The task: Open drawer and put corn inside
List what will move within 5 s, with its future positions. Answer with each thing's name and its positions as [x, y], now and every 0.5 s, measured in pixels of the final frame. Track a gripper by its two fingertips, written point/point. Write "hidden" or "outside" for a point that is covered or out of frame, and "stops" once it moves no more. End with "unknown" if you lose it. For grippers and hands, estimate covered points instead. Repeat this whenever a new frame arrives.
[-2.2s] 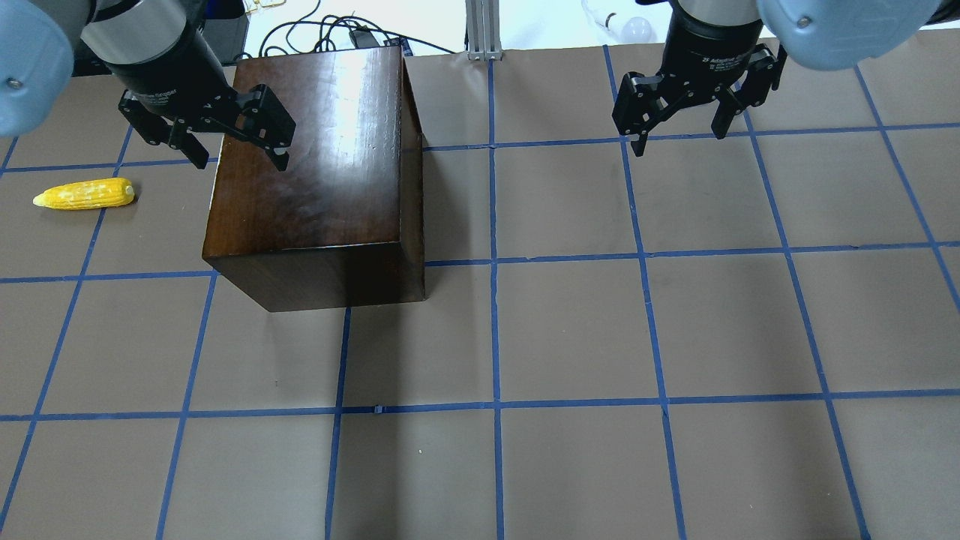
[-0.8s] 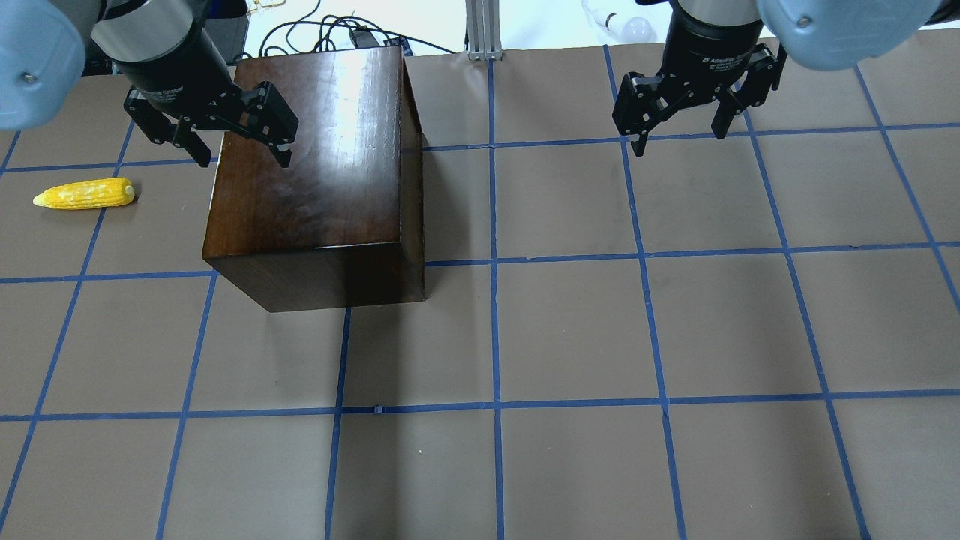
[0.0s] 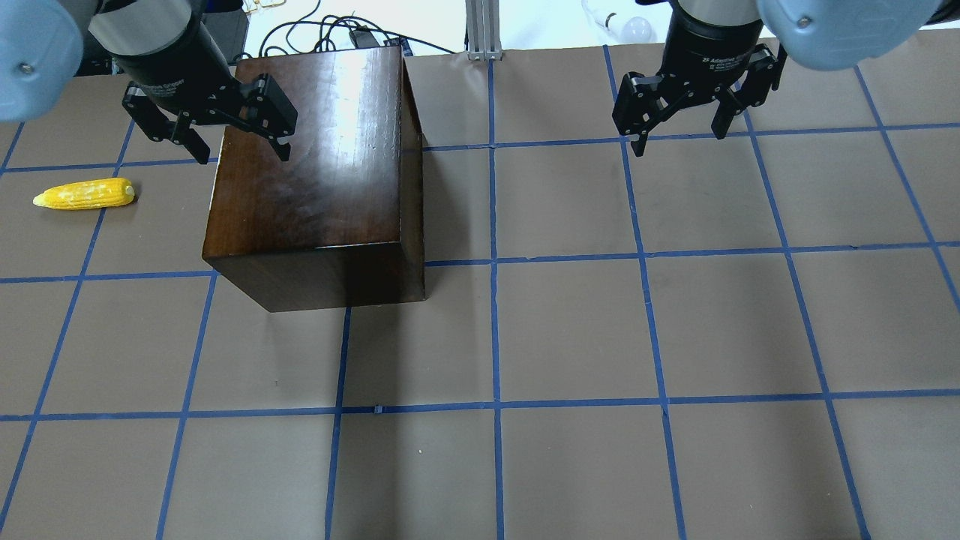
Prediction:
robot's left gripper: [212, 159]/[285, 156] [169, 146]/[239, 138] [130, 154]/[184, 144] [128, 163]/[171, 152] [149, 174]/[188, 160] [167, 181]/[205, 165] [176, 188]/[214, 172] [180, 189]/[219, 173] [185, 192]/[222, 175] [189, 196]/[227, 180] [193, 197]/[230, 182]

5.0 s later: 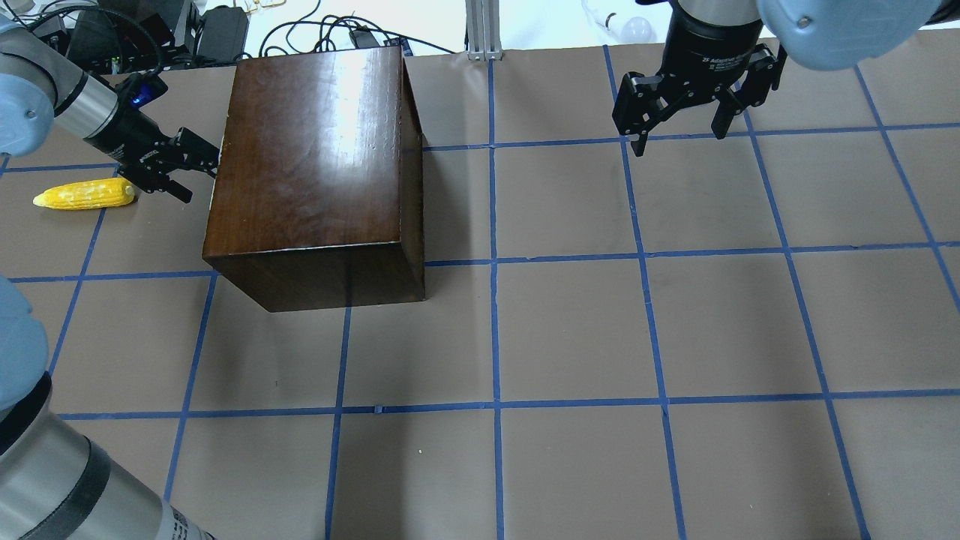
wooden drawer with pale interior: hidden hidden hidden [277, 175] [272, 175] [265, 176] [255, 177] [246, 178] [233, 180] [222, 182] [212, 183]
robot's left gripper: [193, 198]/[230, 182] [196, 199]/[233, 183] [195, 197]/[232, 183] [189, 191]/[226, 178] [182, 191]/[220, 180] [175, 191]/[214, 180] [168, 191]/[207, 179] [149, 193]/[189, 182] [135, 194]/[176, 183] [121, 197]/[164, 188] [100, 198]/[143, 189]

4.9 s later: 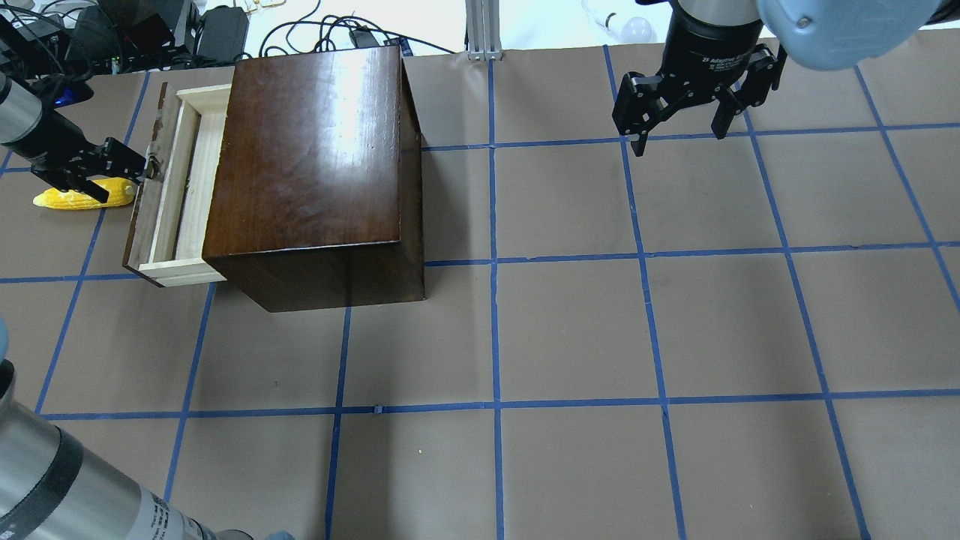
yellow corn cob: [87, 193] [87, 193] [87, 193] [87, 193] [87, 193] [87, 193] [87, 193] [87, 193] [84, 189] [75, 179] [55, 157]
robot's left gripper: [102, 199]/[146, 189] [95, 196]/[139, 186] [63, 177]/[110, 174] [36, 153]/[80, 165] [41, 156]/[69, 182] [68, 166]/[73, 203] [86, 172]/[75, 211] [95, 176]/[83, 214] [94, 189]/[88, 207] [84, 178]/[79, 196] [54, 148]/[55, 164]

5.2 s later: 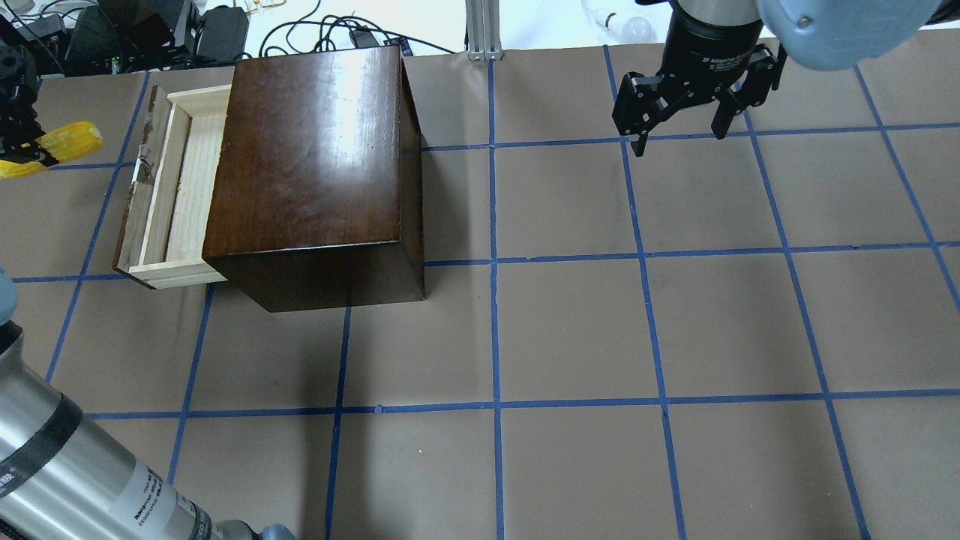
yellow corn cob: [48, 150] [64, 122] [104, 119] [140, 126] [157, 147] [174, 168] [186, 183] stops
robot's left gripper: [48, 140]/[52, 153] [64, 120]/[74, 127] [114, 116]/[130, 116] [170, 139]/[185, 136] [175, 155]/[190, 152] [161, 156]/[192, 151] [129, 126]/[187, 116] [141, 96]/[209, 87] [209, 105]/[281, 99] [234, 150]/[307, 147] [229, 152]/[302, 149]

